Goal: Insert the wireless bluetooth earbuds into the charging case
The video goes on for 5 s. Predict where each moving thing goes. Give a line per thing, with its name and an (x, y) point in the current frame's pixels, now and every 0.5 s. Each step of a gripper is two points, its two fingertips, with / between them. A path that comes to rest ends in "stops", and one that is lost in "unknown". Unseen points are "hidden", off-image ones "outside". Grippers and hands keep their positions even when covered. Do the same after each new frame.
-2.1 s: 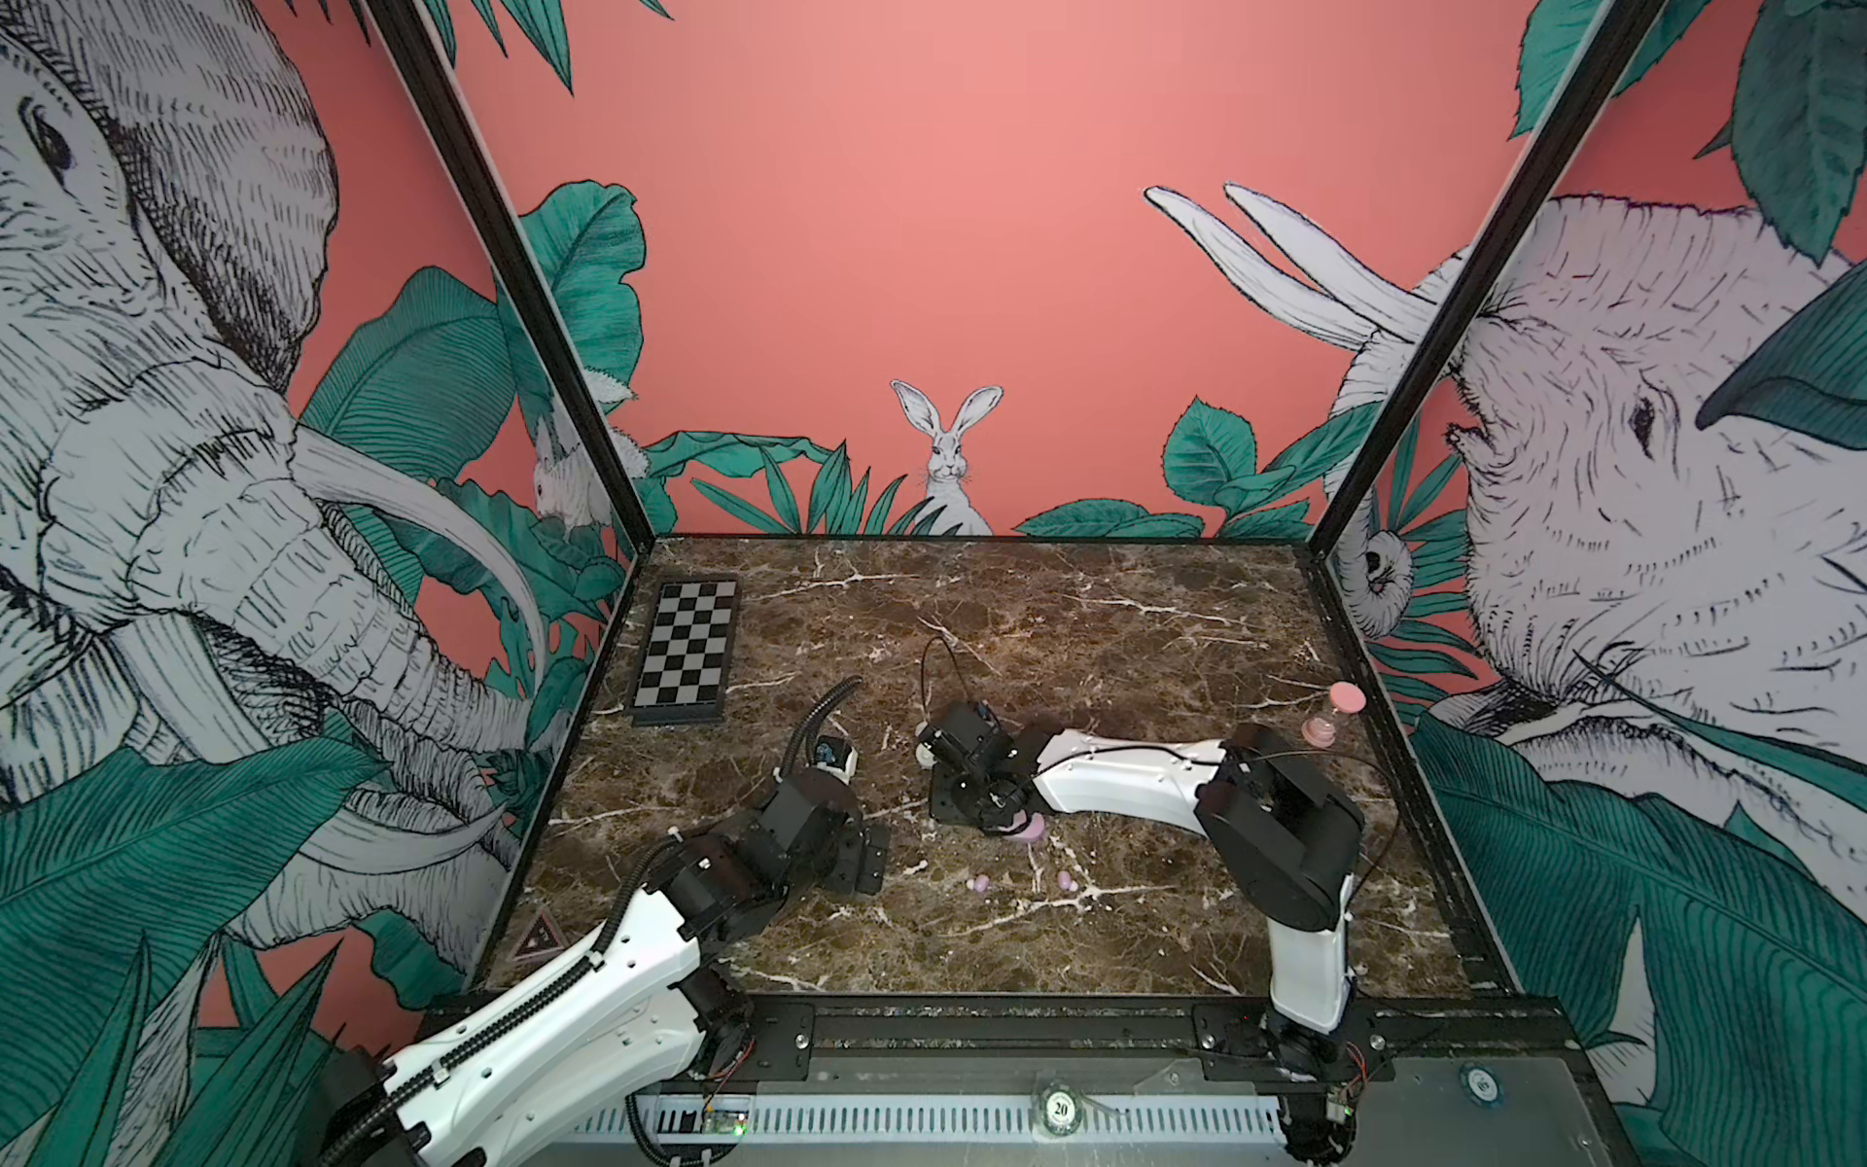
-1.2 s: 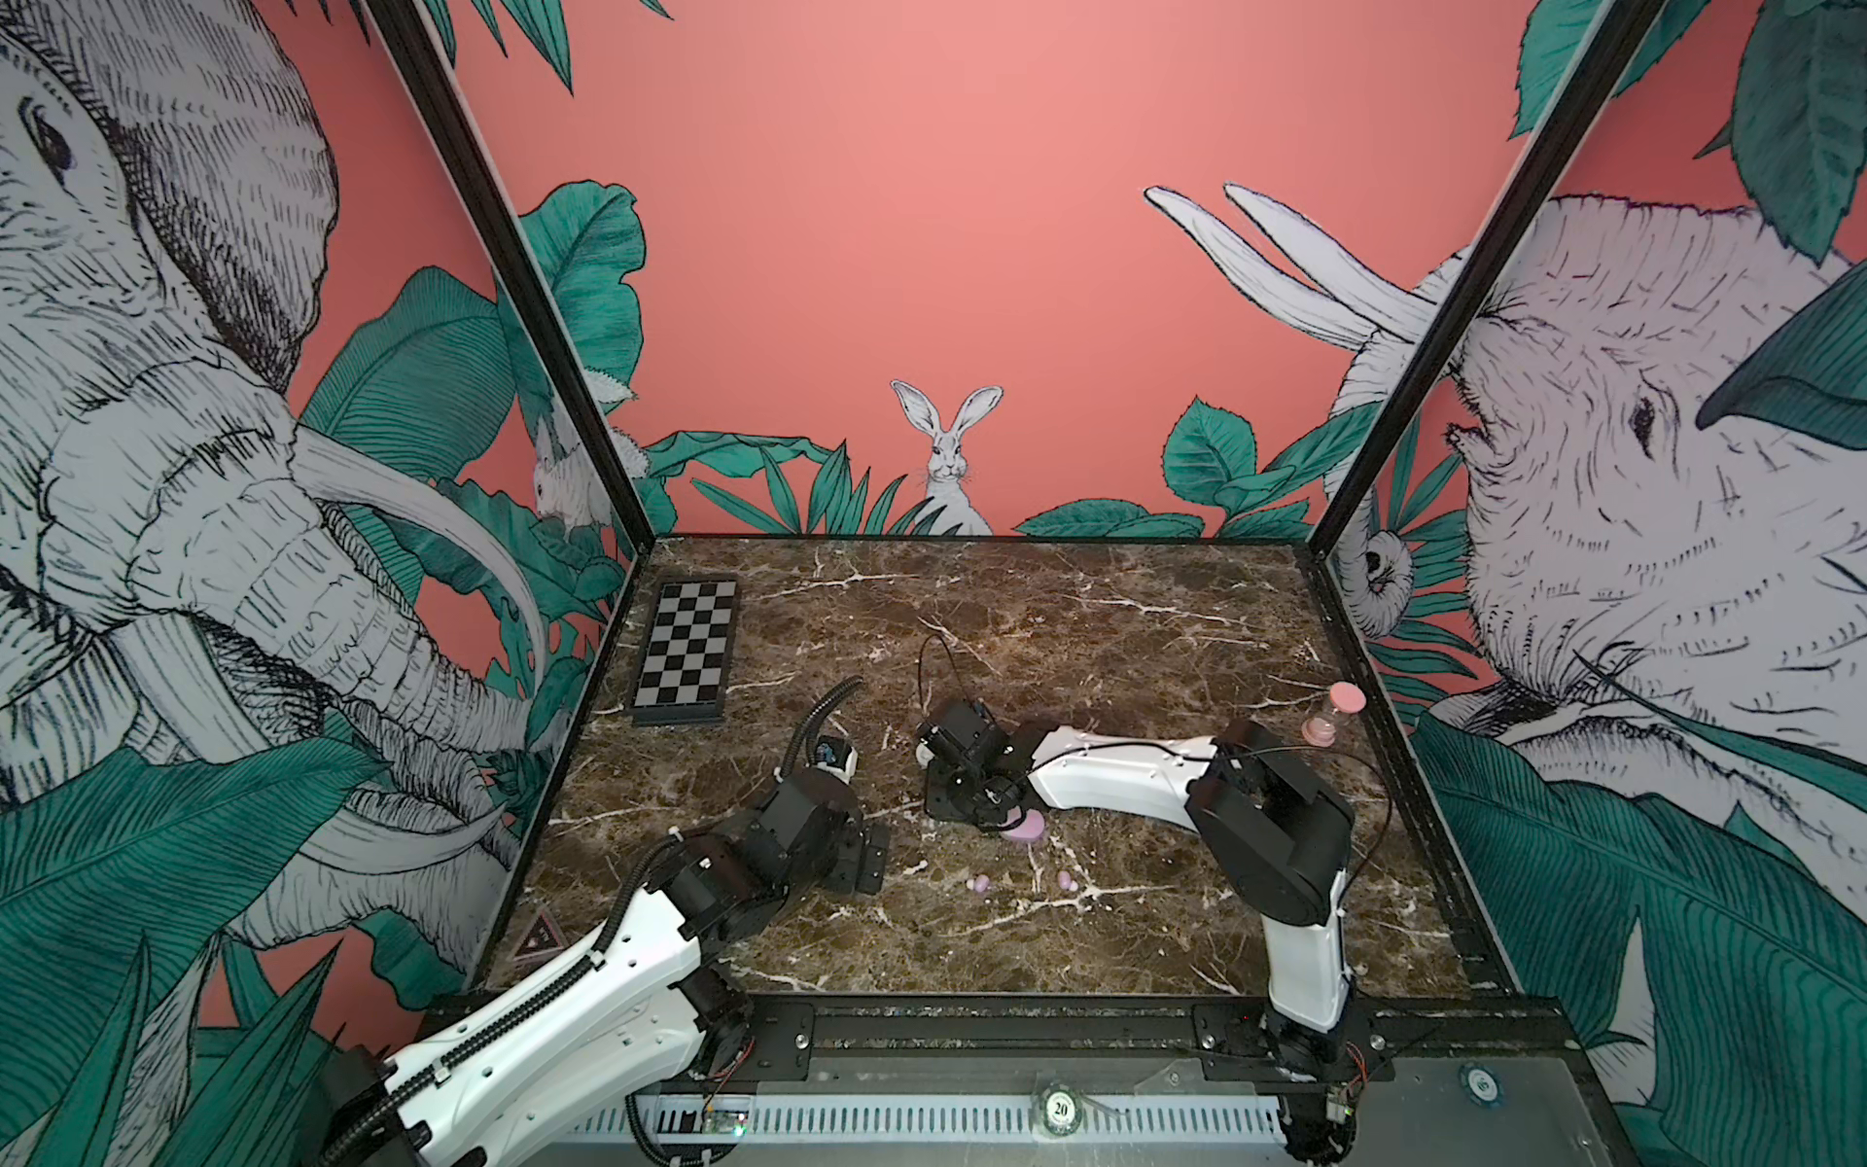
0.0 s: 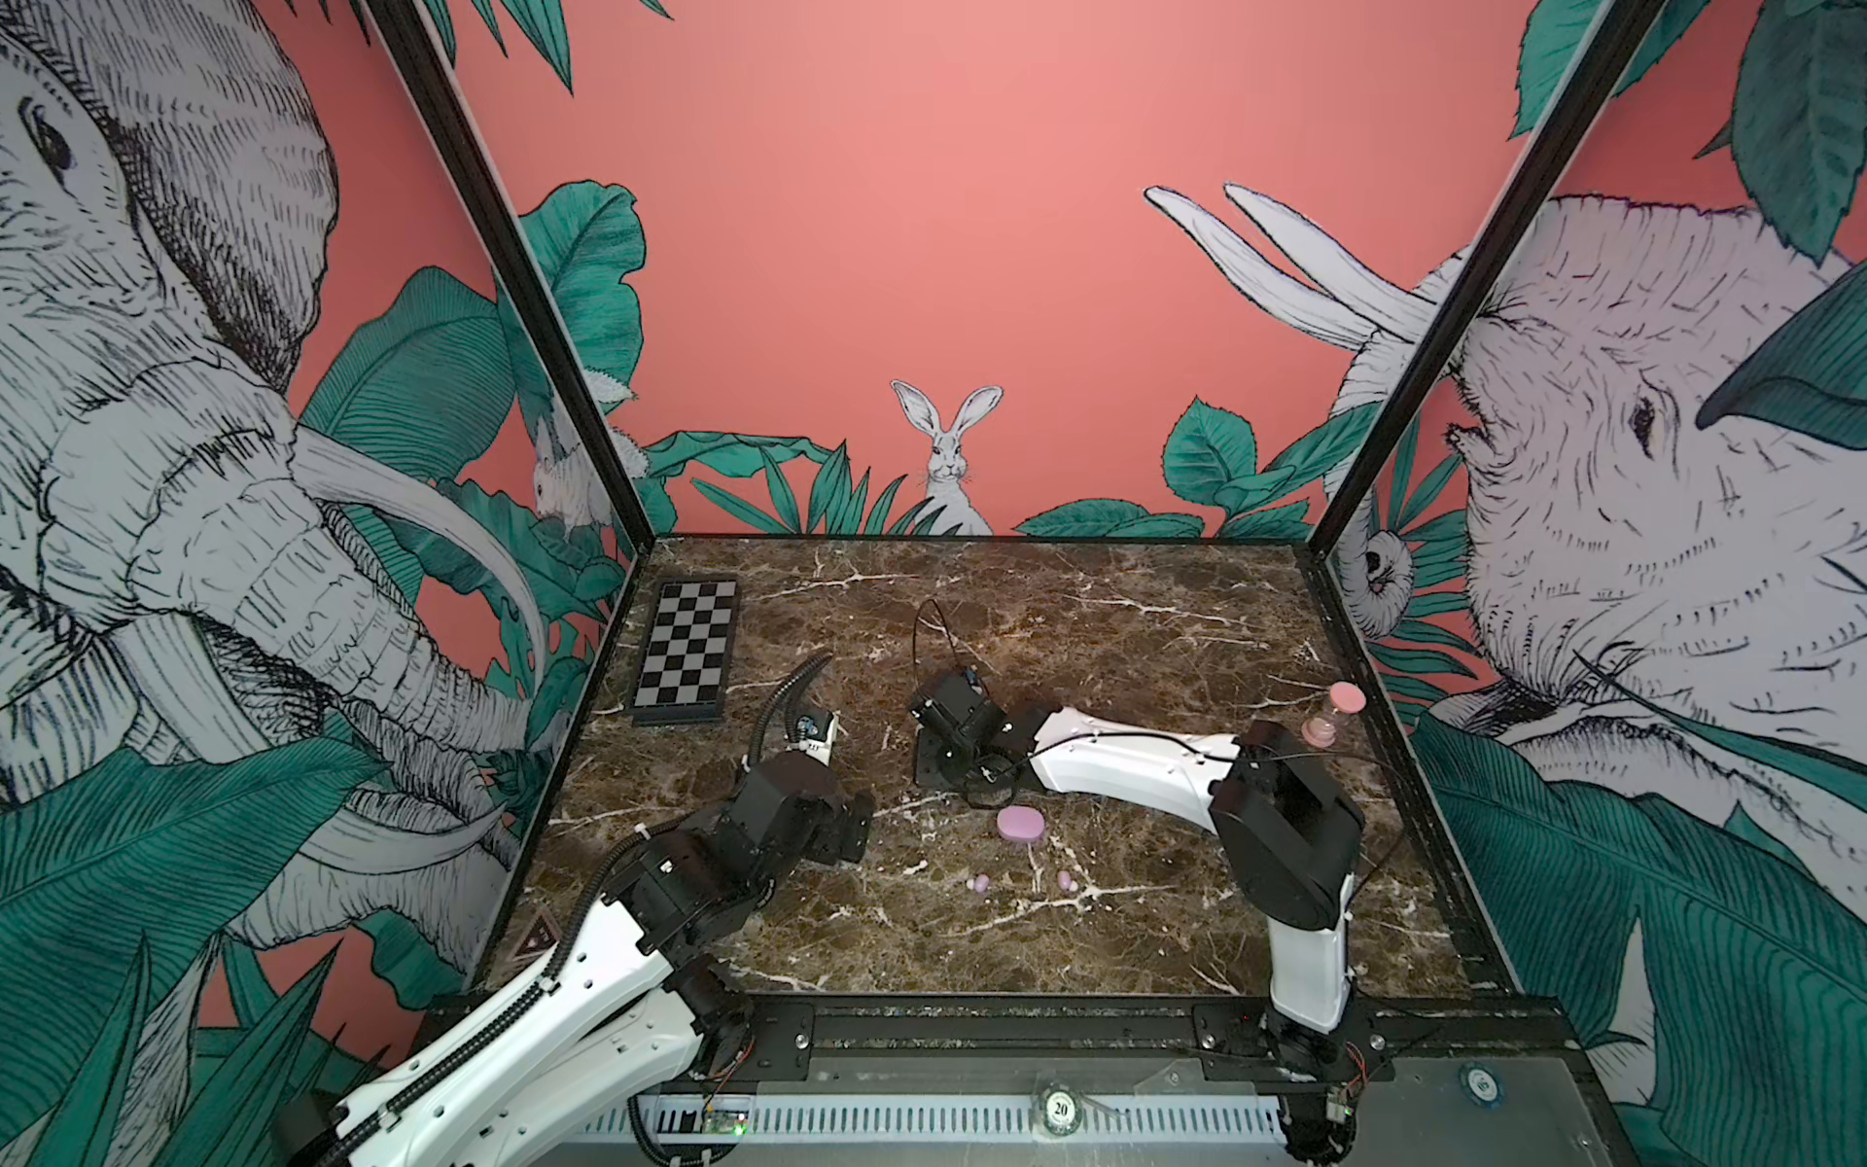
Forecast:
right gripper: (922, 788)/(916, 779) (919, 777)/(913, 768) (916, 767)/(911, 758) (916, 764)/(910, 756) (916, 764)/(910, 756) (916, 764)/(910, 756) (915, 764)/(910, 756) (913, 764)/(907, 754) (912, 764)/(906, 750) (904, 757)/(901, 735) (896, 726)/(897, 699)

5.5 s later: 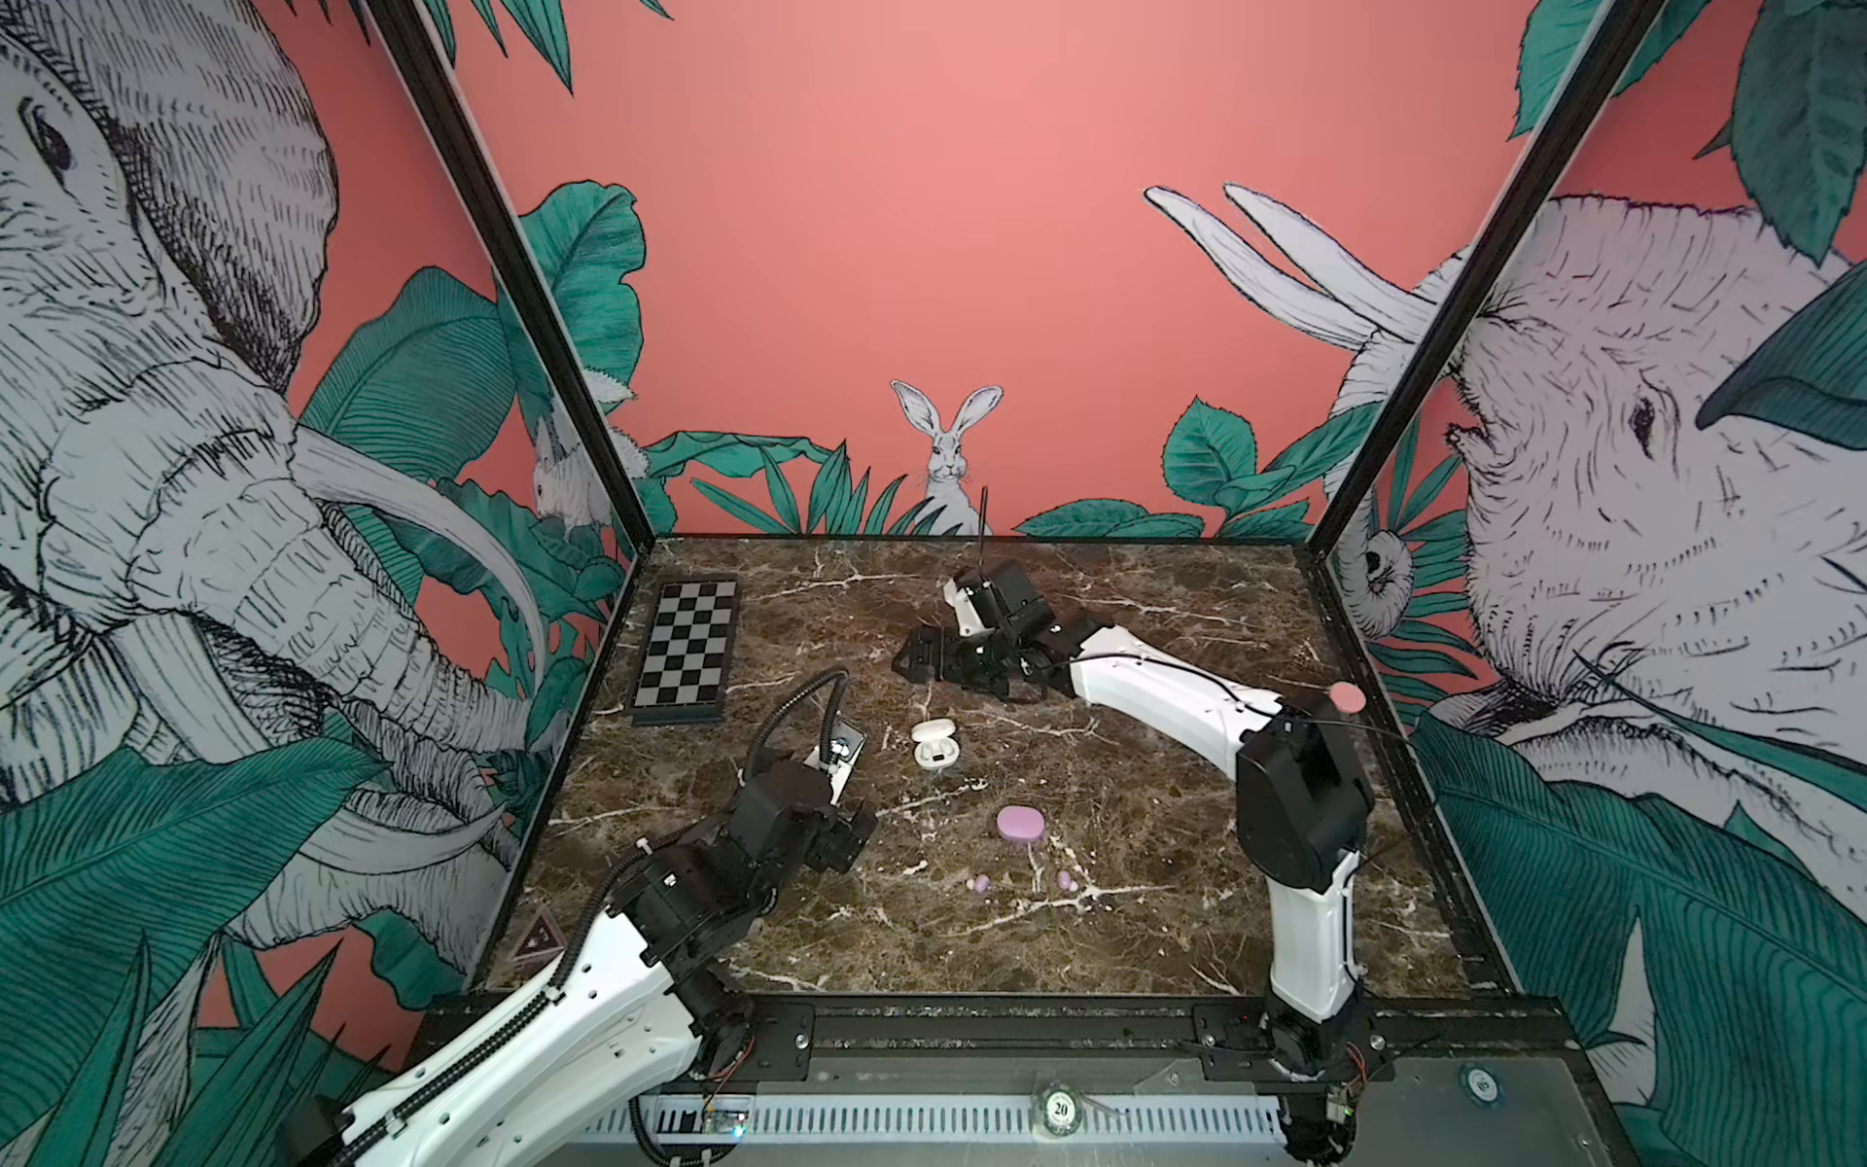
right gripper: (899, 674)/(901, 651) (893, 700)/(899, 680) stops

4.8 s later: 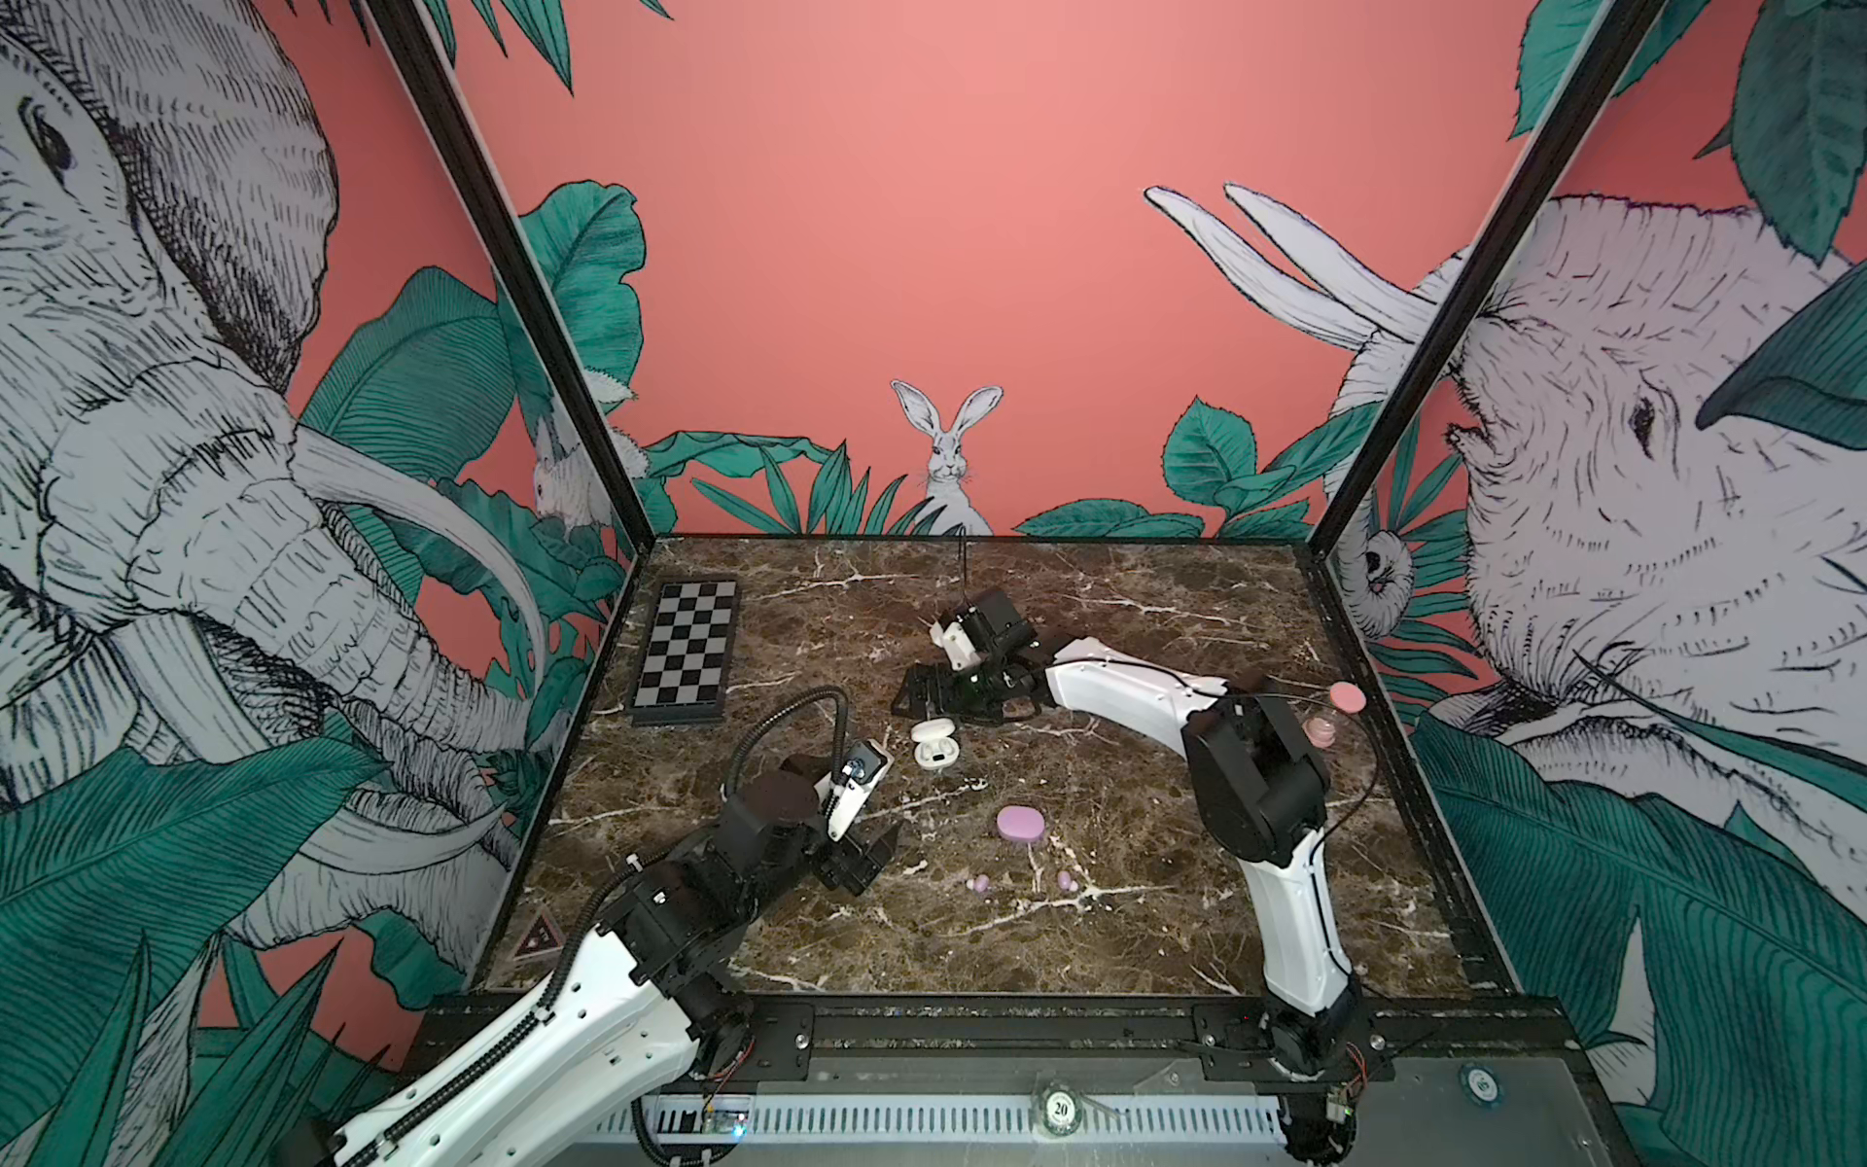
left gripper: (866, 817)/(896, 831) (866, 817)/(896, 831) (866, 817)/(896, 831) (866, 817)/(896, 831) (866, 817)/(896, 831) (866, 814)/(896, 829) (865, 796)/(894, 809) (865, 789)/(895, 797) (882, 819)/(908, 833) (898, 845)/(924, 859) (907, 855)/(934, 869)
right gripper: (896, 712)/(899, 694) (893, 709)/(896, 694) (896, 712)/(899, 695) (896, 716)/(899, 698) (898, 718)/(901, 700) (916, 724)/(919, 706) (979, 733)/(982, 708) (1058, 751)/(1061, 715) (1024, 794)/(1027, 756) (1000, 813)/(1031, 797) (989, 822)/(1042, 823)

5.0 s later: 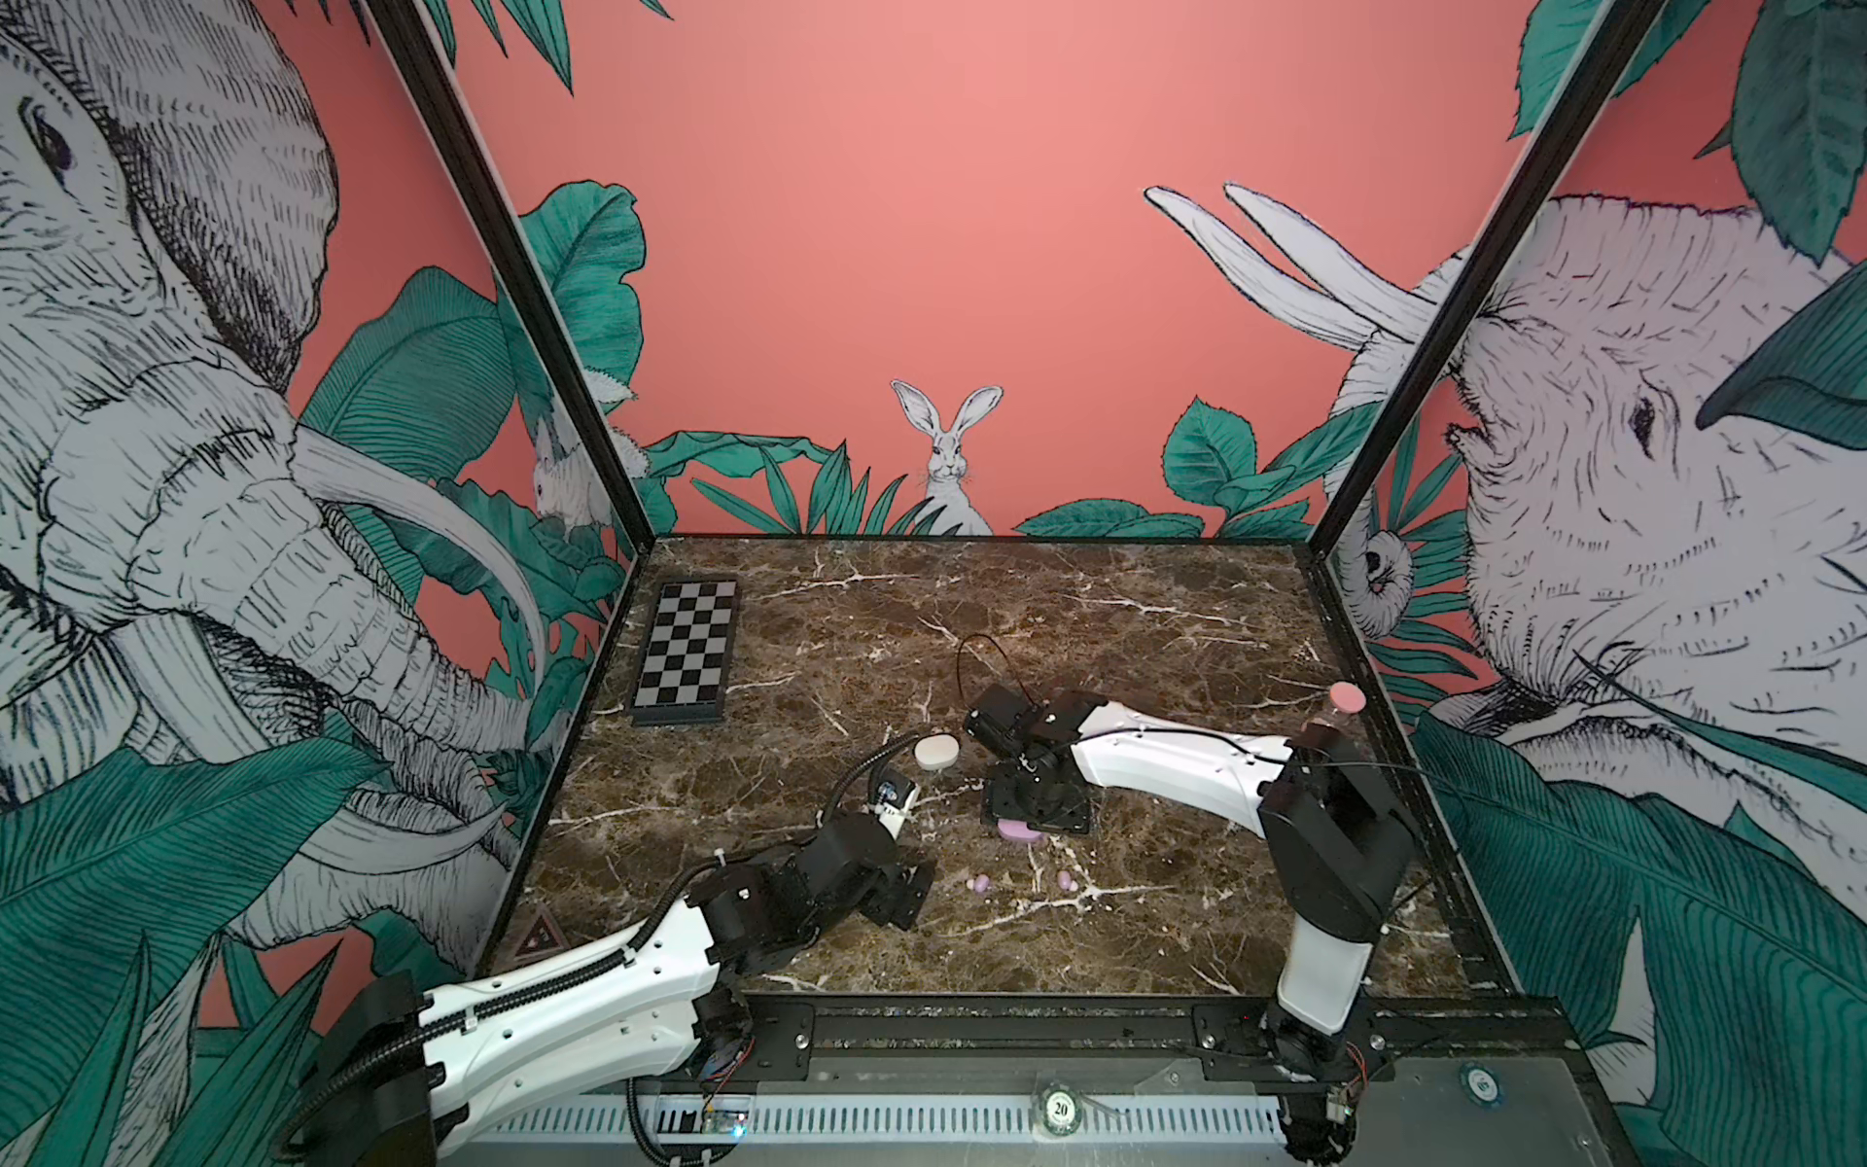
left gripper: (907, 855)/(933, 869) (912, 855)/(938, 869) (913, 855)/(939, 869) (913, 855)/(939, 869) (913, 855)/(939, 869) (913, 855)/(939, 869) (928, 834)/(960, 846) (939, 847)/(965, 867) (949, 848)/(973, 876) (959, 808)/(982, 835) (960, 793)/(983, 819)
right gripper: (989, 823)/(1041, 823) (987, 818)/(1044, 820) (986, 817)/(1044, 820) (986, 817)/(1044, 820) (992, 820)/(1041, 823) (995, 823)/(1041, 823) (997, 825)/(1044, 823) (1000, 800)/(1024, 783) (981, 781)/(994, 760) (967, 797)/(974, 774) (958, 802)/(964, 778)

